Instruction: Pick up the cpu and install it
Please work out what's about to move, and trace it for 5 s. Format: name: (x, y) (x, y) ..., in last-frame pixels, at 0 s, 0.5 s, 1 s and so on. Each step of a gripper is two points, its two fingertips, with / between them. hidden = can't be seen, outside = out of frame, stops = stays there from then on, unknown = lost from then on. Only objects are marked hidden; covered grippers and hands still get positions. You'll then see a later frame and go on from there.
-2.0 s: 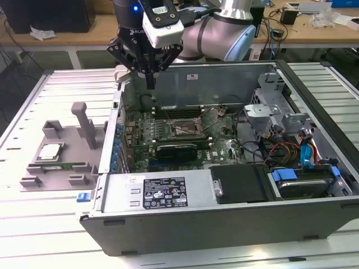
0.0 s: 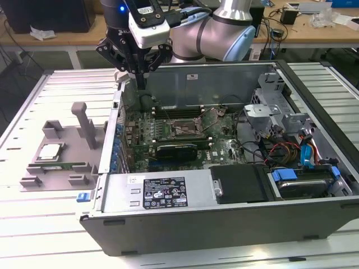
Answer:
gripper: (143, 87)/(143, 87) (141, 87)/(141, 87) (139, 88)/(139, 88) (137, 88)/(136, 88) (134, 88)/(134, 88) (131, 88)/(131, 88) (128, 88)/(128, 88) (125, 88)/(125, 88) (121, 88)/(120, 88) (116, 89)/(115, 89) (103, 91)/(103, 91)

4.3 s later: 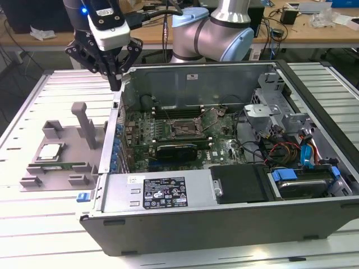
gripper: (119, 88)/(118, 88) (107, 90)/(107, 90) (99, 92)/(98, 92) (88, 94)/(88, 94) (81, 95)/(81, 95) (74, 97)/(74, 97) (67, 100)/(67, 100) (60, 104)/(60, 104) (54, 108)/(54, 108) (50, 112)/(50, 112) (50, 113)/(50, 113)

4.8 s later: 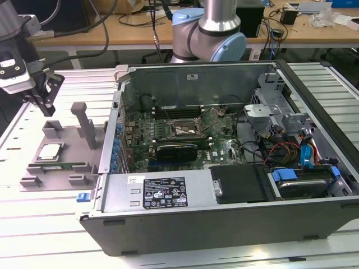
gripper: (50, 113)/(49, 113) (50, 113)/(49, 113) (49, 114)/(49, 114) (49, 114)/(49, 114) (49, 114)/(49, 114) (49, 114)/(49, 114) (45, 118)/(45, 118) (45, 122)/(45, 122) (45, 127)/(44, 127) (44, 130)/(44, 130) (44, 134)/(44, 134)

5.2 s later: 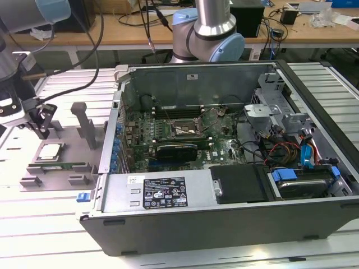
gripper: (44, 135)/(44, 135) (44, 139)/(44, 139) (44, 141)/(43, 141) (44, 143)/(44, 143) (44, 146)/(44, 146) (45, 147)/(44, 147) (48, 147)/(41, 147) (55, 146)/(33, 146) (56, 147)/(34, 147) (58, 149)/(36, 149) (59, 149)/(37, 149)

